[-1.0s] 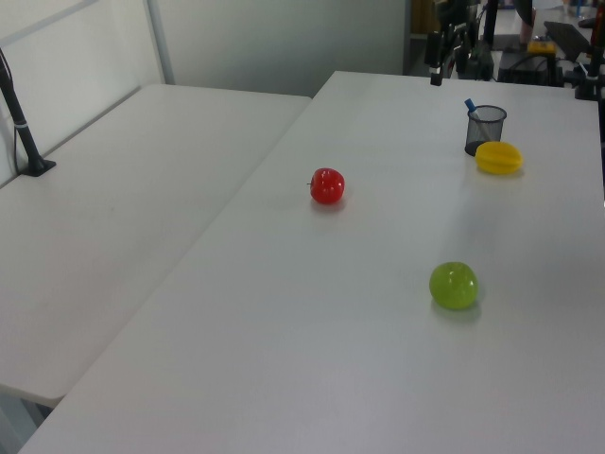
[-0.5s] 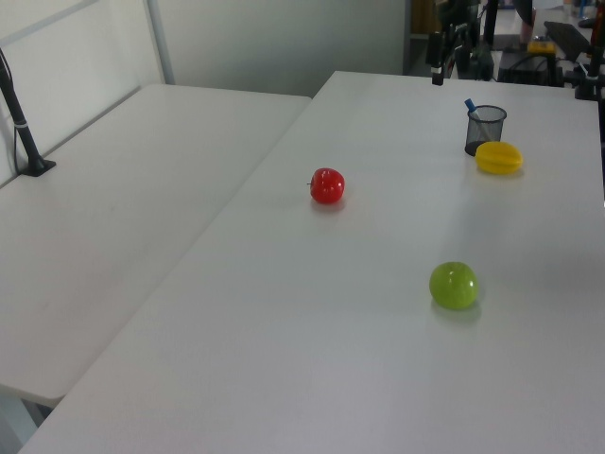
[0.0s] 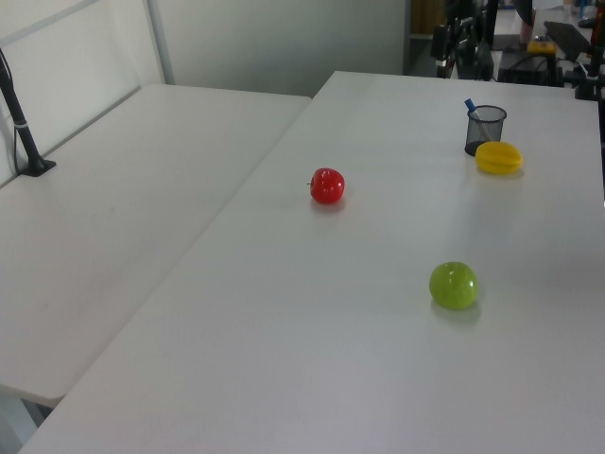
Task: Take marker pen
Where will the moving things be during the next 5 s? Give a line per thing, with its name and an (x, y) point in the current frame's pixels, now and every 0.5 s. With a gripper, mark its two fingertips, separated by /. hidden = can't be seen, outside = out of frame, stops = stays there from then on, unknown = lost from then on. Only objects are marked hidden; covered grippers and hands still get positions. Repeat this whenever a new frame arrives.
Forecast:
blue-capped marker pen: (481, 122) (481, 122) (481, 122) (481, 122) (481, 122) (481, 122) (481, 124) (483, 111) (479, 83) (470, 83) (457, 112)
gripper: (466, 65)/(442, 77) (464, 57)/(440, 68) (468, 59)/(444, 69) (488, 70)/(467, 80) (480, 91)/(461, 102) (474, 101)/(463, 109) (470, 105)/(467, 108) (473, 88)/(470, 91) (472, 56)/(469, 58) (460, 53)/(457, 54) (440, 81)/(437, 83)

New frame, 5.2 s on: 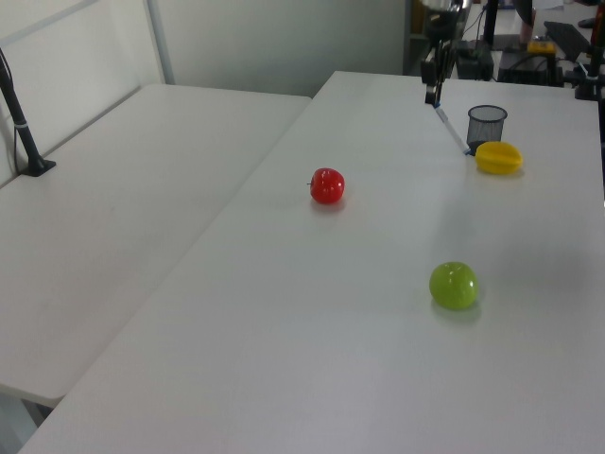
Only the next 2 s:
blue-capped marker pen: (451, 128) (444, 183) (448, 224) stops
gripper: (433, 101)/(430, 102) (423, 156)/(420, 159) (422, 199)/(420, 203) (420, 210)/(413, 222) (418, 177)/(402, 197)

